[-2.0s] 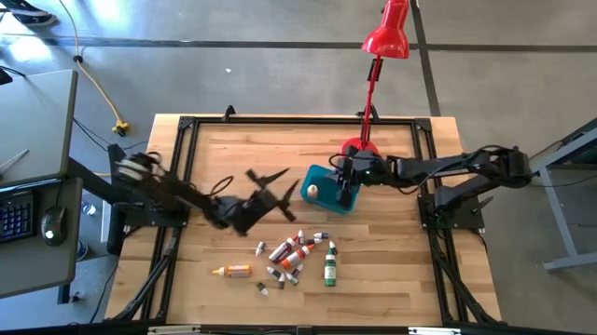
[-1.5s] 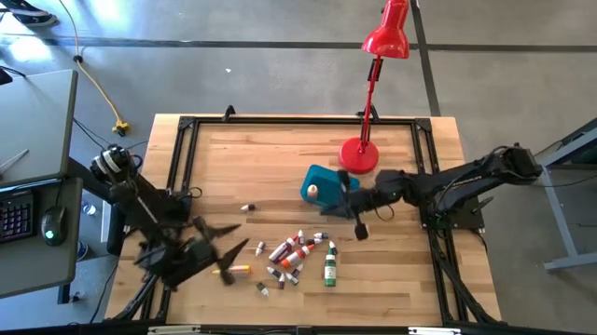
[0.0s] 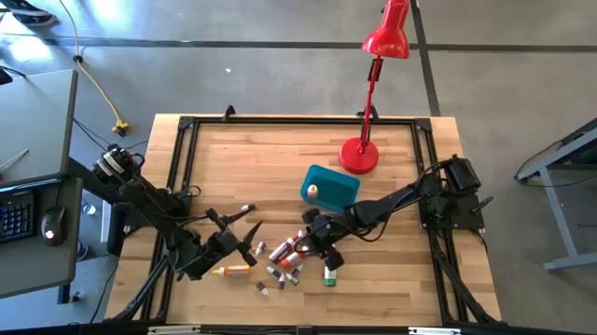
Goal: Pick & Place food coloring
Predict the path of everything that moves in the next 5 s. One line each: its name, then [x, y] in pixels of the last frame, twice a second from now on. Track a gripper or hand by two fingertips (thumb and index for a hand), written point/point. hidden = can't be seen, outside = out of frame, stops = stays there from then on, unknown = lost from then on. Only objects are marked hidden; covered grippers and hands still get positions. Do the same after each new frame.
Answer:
red food coloring bottle: [297, 256] [297, 256] [297, 256] [298, 254] [304, 245] hidden [332, 178] [331, 175] [327, 172] hidden hidden
robot's right gripper: [307, 255]/[302, 244] [308, 258]/[302, 246] [308, 259]/[303, 249] [308, 256]/[306, 249] [324, 231]/[322, 224] [350, 177]/[346, 172] [341, 171]/[335, 169] [338, 173]/[331, 173] [338, 168]/[331, 167] [334, 169]/[324, 168] [329, 157]/[319, 155]

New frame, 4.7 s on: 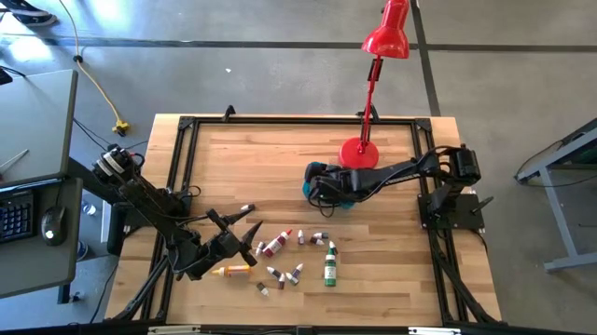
robot's left gripper: [254, 210]/[262, 221] [254, 210]/[263, 221] [254, 210]/[262, 221] [254, 210]/[263, 221] [254, 210]/[263, 221] [255, 212]/[263, 222] [255, 212]/[263, 222] [255, 212]/[263, 222] [262, 222]/[268, 233] [282, 257]/[280, 271] [280, 234]/[284, 243]
robot's right gripper: [332, 165]/[321, 164] [334, 150]/[326, 146] [337, 156]/[337, 149] [329, 219]/[333, 211] [327, 253]/[334, 250] [329, 261]/[334, 258] [323, 258]/[327, 254] [329, 261]/[334, 257] [329, 262]/[335, 258] [333, 264]/[338, 261] [337, 269]/[340, 264]

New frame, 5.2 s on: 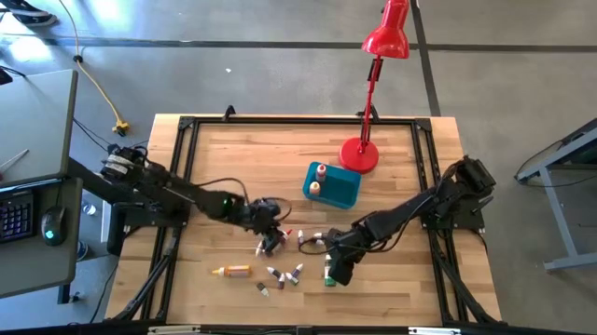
maroon food coloring bottle: [277, 244] [277, 244] [276, 245] [273, 245] [269, 246] [265, 244] [261, 242] stops
small white-capped dropper bottle: [260, 248] [260, 248] [260, 248] [258, 248] [254, 247] [247, 239] [239, 230] [234, 226] stops
robot's left gripper: [280, 226]/[284, 234] [279, 223]/[283, 232] [281, 227]/[286, 236] [278, 228]/[284, 237] [274, 232]/[280, 241] [274, 234]/[277, 239] [274, 233]/[276, 238] [273, 227]/[277, 237] [270, 227]/[275, 237] [268, 230]/[273, 240] [265, 230]/[270, 240]
robot's right gripper: [337, 267]/[340, 262] [343, 211]/[346, 204] [346, 206]/[349, 199] stops

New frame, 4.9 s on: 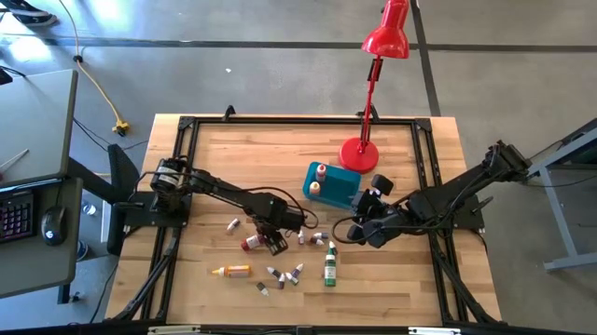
maroon food coloring bottle: [257, 240] [257, 240] [263, 233] [271, 224] hidden [294, 170] [304, 171] [314, 172] stops
passerby's hand: outside outside outside outside outside outside outside outside [506, 242]/[508, 258] [449, 170]/[452, 183] [376, 79]/[381, 89]
robot's left gripper: [265, 230]/[270, 240] [264, 232]/[268, 241] [265, 230]/[268, 237] [287, 208]/[289, 214] [285, 161]/[288, 167] [298, 159]/[300, 164] [313, 163]/[314, 168] [322, 167]/[324, 172] stops

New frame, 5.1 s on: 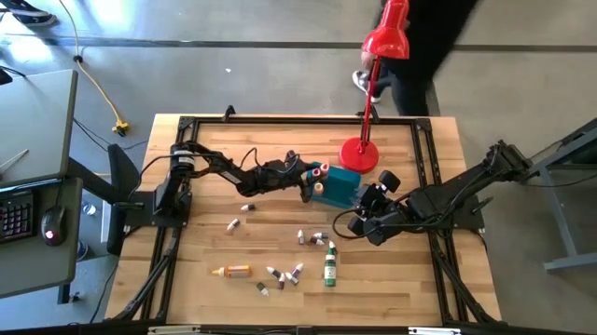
passerby's hand: [362, 61]/[367, 71] [290, 27]/[296, 33] [238, 2]/[243, 5] outside outside outside outside outside outside outside outside
robot's left gripper: [319, 167]/[323, 175] [320, 159]/[325, 170] [314, 152]/[318, 165] [309, 152]/[312, 166] [309, 152]/[312, 165] [309, 153]/[311, 167] [307, 153]/[310, 166] [308, 154]/[311, 167] stops
robot's right gripper: [351, 196]/[355, 189] [351, 196]/[355, 189] [329, 187]/[332, 182] [336, 172]/[336, 172] [328, 176]/[328, 176] [322, 175]/[322, 175] [325, 178]/[325, 178] [324, 191]/[324, 191] [318, 190]/[318, 190] [319, 198]/[319, 198] [315, 192]/[315, 192]

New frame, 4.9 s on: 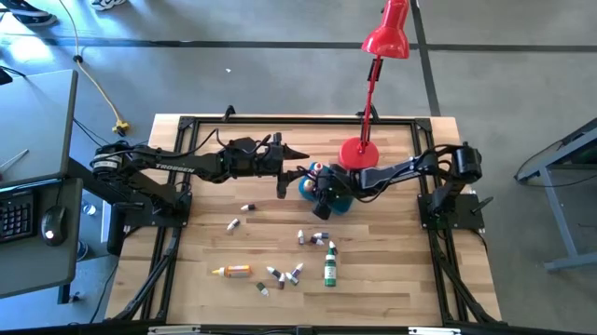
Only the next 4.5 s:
robot's left gripper: [310, 158]/[312, 171] [310, 158]/[312, 172] [307, 167]/[308, 179] [295, 222]/[290, 234] [276, 244]/[273, 257] [226, 265]/[227, 278] [221, 266]/[222, 279] [222, 262]/[223, 275] [220, 256]/[221, 268] [223, 256]/[223, 268]
robot's right gripper: [314, 193]/[314, 193] [314, 190]/[314, 190] [325, 197]/[325, 197] [319, 213]/[319, 212] [315, 210]/[315, 209] stops

